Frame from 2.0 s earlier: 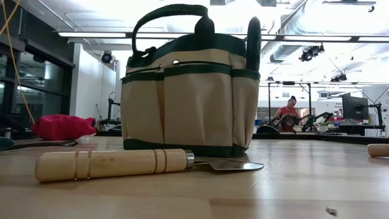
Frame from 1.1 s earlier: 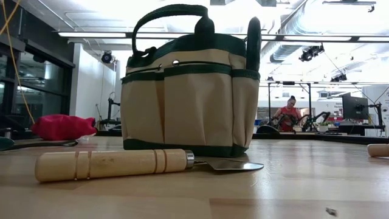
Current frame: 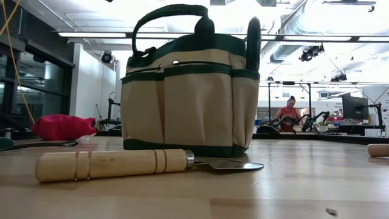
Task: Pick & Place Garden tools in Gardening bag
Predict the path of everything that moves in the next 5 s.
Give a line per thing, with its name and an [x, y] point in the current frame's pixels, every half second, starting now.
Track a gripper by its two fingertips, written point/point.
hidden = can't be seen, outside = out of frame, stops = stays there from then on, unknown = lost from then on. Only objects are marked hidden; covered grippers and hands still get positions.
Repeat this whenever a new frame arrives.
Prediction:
narrow trowel with wooden handle: hidden [201, 1] [180, 15] [186, 31] [190, 42] [192, 47] [187, 57] [176, 64] stops
robot's right gripper: outside outside outside outside outside outside/[161, 2] [159, 3]/[168, 16] outside/[173, 5] outside outside outside

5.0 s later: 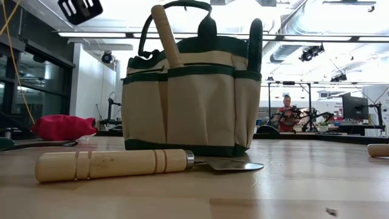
beige and green gardening bag: [193, 92] [193, 92] [192, 92] [182, 94] stops
narrow trowel with wooden handle: [176, 64] [176, 64] [174, 64] [166, 68] stops
wide trowel with grooved wooden handle: [146, 164] [146, 164] [146, 164] [146, 164] [146, 164] [146, 164] [166, 133] [214, 55] hidden hidden hidden
robot's right gripper: outside outside [214, 86]/[200, 95] [184, 122]/[176, 119] [191, 158]/[179, 146] [191, 171]/[181, 161] [190, 168]/[188, 166] [206, 72]/[203, 75] outside outside outside

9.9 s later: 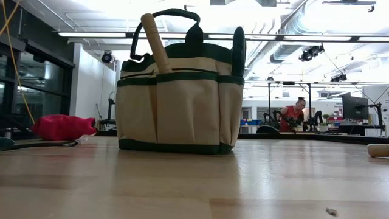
wide trowel with grooved wooden handle: hidden [125, 5] [114, 5] [99, 5] [107, 13] [117, 21] [123, 23] [124, 24] [125, 36] [120, 45] [124, 60]

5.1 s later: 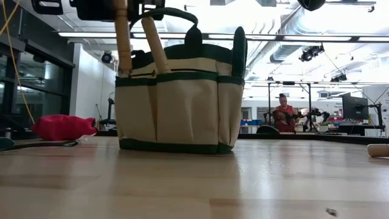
beige and green gardening bag: [181, 94] [182, 96] [181, 95] [181, 95] [192, 96] [201, 97] [209, 97] [213, 97] stops
narrow trowel with wooden handle: [163, 70] [166, 71] [163, 71] [162, 71] [166, 74] [171, 77] [177, 81] stops
wide trowel with grooved wooden handle: [125, 63] [130, 69] [132, 70] [131, 69] [141, 70] [152, 71] [162, 71] [167, 74] [167, 91] stops
robot's left gripper: outside [150, 6]/[131, 3] [154, 4]/[137, 1] [148, 7]/[131, 4] [146, 8]/[139, 7] [158, 13]/[152, 13] [165, 9]/[160, 10] [174, 19]/[167, 20] [178, 20]/[168, 23] outside [117, 13]/[117, 13]

